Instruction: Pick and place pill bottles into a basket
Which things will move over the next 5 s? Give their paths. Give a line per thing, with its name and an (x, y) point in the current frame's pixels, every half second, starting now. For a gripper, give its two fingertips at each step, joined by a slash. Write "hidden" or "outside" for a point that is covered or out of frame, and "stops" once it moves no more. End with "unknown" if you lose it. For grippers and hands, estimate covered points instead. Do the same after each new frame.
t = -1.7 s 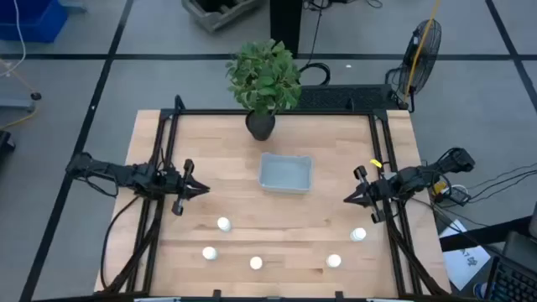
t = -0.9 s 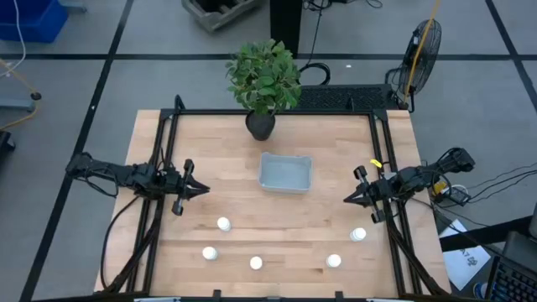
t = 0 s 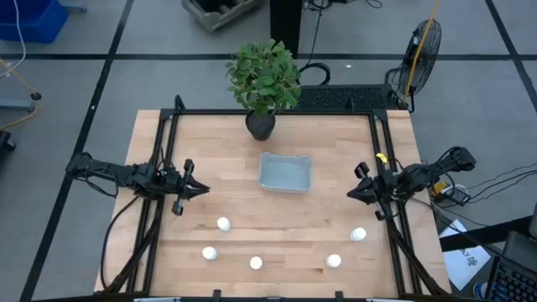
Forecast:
white pill bottle: (358, 235) (358, 235) (358, 235) (358, 235) (358, 235) (358, 235) (355, 233) (342, 219) (320, 195) (302, 174) (299, 169)
robot's right gripper: (347, 195)/(347, 195) (338, 219)/(337, 216) (346, 229)/(346, 216) (357, 239)/(359, 225) (356, 239)/(359, 225) (358, 240)/(361, 226) (358, 237)/(360, 228) (344, 222)/(345, 214) (321, 198)/(323, 189) (304, 175)/(305, 166) (294, 169)/(296, 161)

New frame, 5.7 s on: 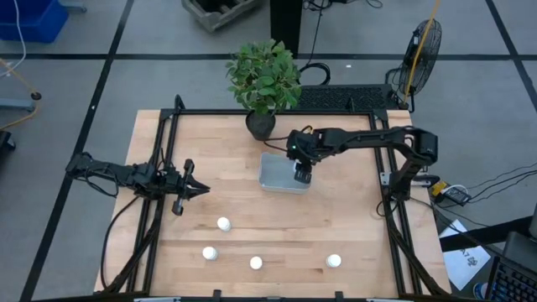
robot's right gripper: (297, 168)/(299, 161) (296, 171)/(298, 160) (294, 167)/(296, 153) (285, 228)/(279, 212) (271, 253)/(264, 238) (265, 266)/(256, 249) (262, 274)/(252, 259) (262, 274)/(252, 259) (262, 277)/(252, 262) (259, 275)/(249, 260) (257, 275)/(248, 262)

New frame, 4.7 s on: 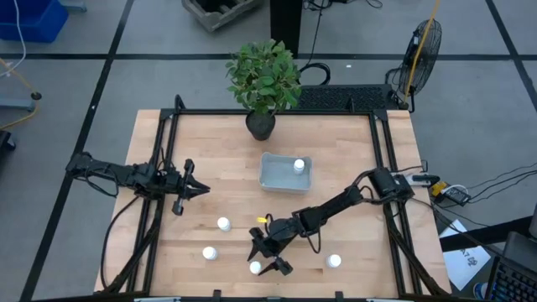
white pill bottle: (255, 267) (255, 267) (254, 266) (256, 237) (257, 209) (266, 174) (273, 160) (274, 161) stops
robot's right gripper: (258, 276)/(248, 262) (257, 274)/(248, 261) (257, 272)/(251, 265) (255, 266)/(250, 259) (251, 227)/(248, 219) (268, 168)/(269, 160) (270, 163)/(271, 157) (270, 163)/(272, 157) (270, 164)/(273, 156) (267, 165)/(269, 155) (288, 206)/(286, 192)

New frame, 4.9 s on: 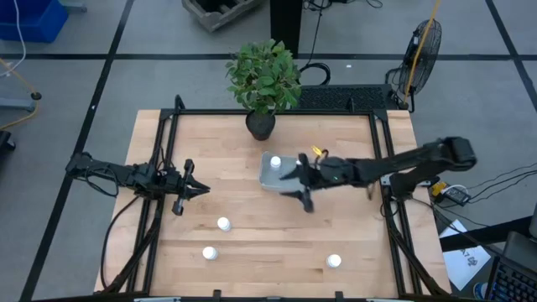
white pill bottle: (333, 261) (333, 261) (333, 261) (333, 261) (334, 253) (337, 246) (338, 247) (338, 249) (332, 249) (319, 237) (308, 225)
robot's left gripper: (210, 189)/(210, 191) (210, 189)/(210, 191) (210, 189)/(210, 191) (210, 189)/(210, 191) (210, 189)/(210, 191) (210, 189)/(210, 191) (210, 189)/(210, 191) (210, 189)/(210, 191) (210, 189)/(210, 191) (207, 178)/(207, 180) (211, 172)/(211, 173)
robot's right gripper: (280, 193)/(279, 180) (311, 241)/(308, 228) (335, 262)/(333, 248) (335, 266)/(332, 248) (335, 263)/(333, 246) (336, 253)/(337, 237) (339, 257)/(342, 244) (343, 254)/(345, 244) (331, 251)/(331, 242) (318, 242)/(317, 233) (305, 234)/(304, 224)

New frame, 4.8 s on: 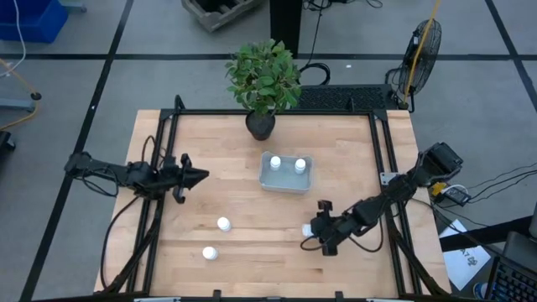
white pill bottle: (311, 230) (302, 218) (293, 206) (285, 197) (285, 196) (284, 196) (284, 200) (279, 210) (282, 208) stops
robot's left gripper: (209, 172)/(209, 174) (218, 177)/(218, 179) (242, 178)/(244, 189) (273, 186)/(278, 201) (281, 188)/(287, 202) (282, 193)/(285, 200) (280, 199)/(283, 207) (275, 208)/(277, 218) (280, 201)/(281, 212) (282, 202)/(283, 213) (284, 204)/(283, 215)
robot's right gripper: (310, 236)/(310, 227) (295, 225)/(293, 216) (284, 203)/(284, 194) (284, 198)/(284, 189) (282, 200)/(282, 190) (282, 200)/(282, 191) (291, 210)/(291, 194) (302, 215)/(302, 199) (302, 218)/(299, 203) (300, 211)/(296, 196) (289, 220)/(284, 204)

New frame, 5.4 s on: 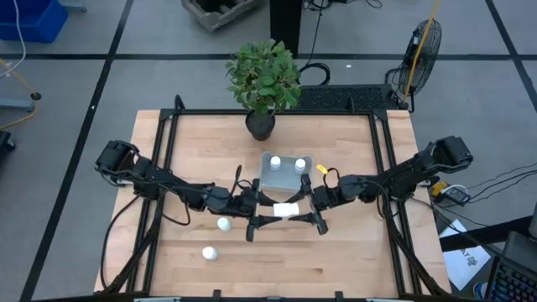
white pill bottle: (286, 210) (287, 207) (288, 190) (289, 169) hidden hidden hidden hidden hidden hidden (289, 175)
robot's left gripper: (284, 203)/(283, 216) (282, 198)/(282, 213) (266, 185)/(268, 202) (263, 187)/(264, 205) (263, 189)/(263, 206) (262, 192)/(262, 210) stops
robot's right gripper: (288, 220)/(284, 206) (288, 215)/(285, 205) (290, 196)/(290, 186) (292, 170)/(294, 161) (297, 175)/(297, 168) (300, 183)/(300, 175) (299, 185)/(298, 175) (304, 185)/(302, 176) (301, 178)/(300, 168) (297, 183)/(295, 173) (293, 185)/(291, 175)

